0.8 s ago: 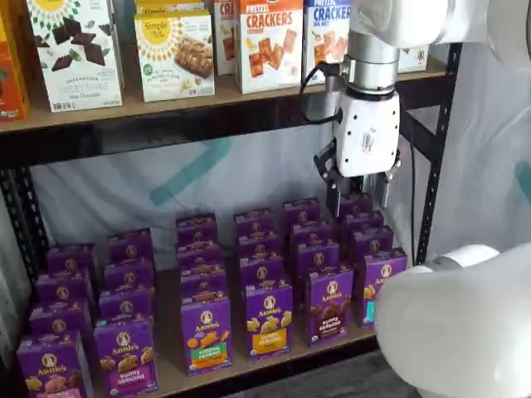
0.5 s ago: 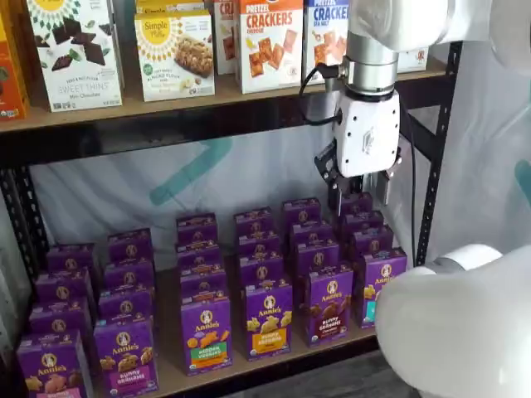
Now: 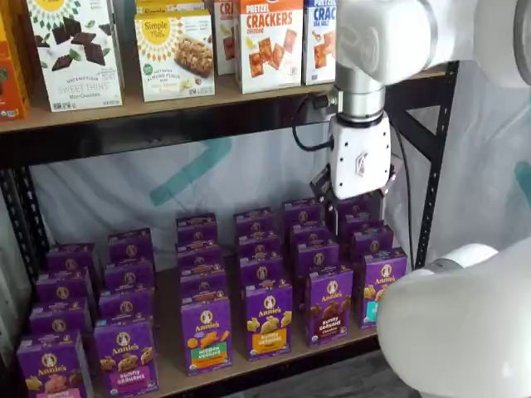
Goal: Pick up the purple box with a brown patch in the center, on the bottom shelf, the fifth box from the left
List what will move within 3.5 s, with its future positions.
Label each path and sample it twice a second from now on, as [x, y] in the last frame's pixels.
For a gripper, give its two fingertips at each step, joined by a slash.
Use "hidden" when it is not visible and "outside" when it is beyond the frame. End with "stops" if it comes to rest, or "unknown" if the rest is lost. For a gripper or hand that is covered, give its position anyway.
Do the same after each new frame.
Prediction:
white robot gripper with black fingers: [335, 235]/[382, 223] [326, 262]/[371, 251] [324, 285]/[366, 274] [319, 305]/[360, 294] [317, 316]/[356, 306] [314, 315]/[353, 306] [313, 308]/[353, 300] [316, 301]/[354, 293]

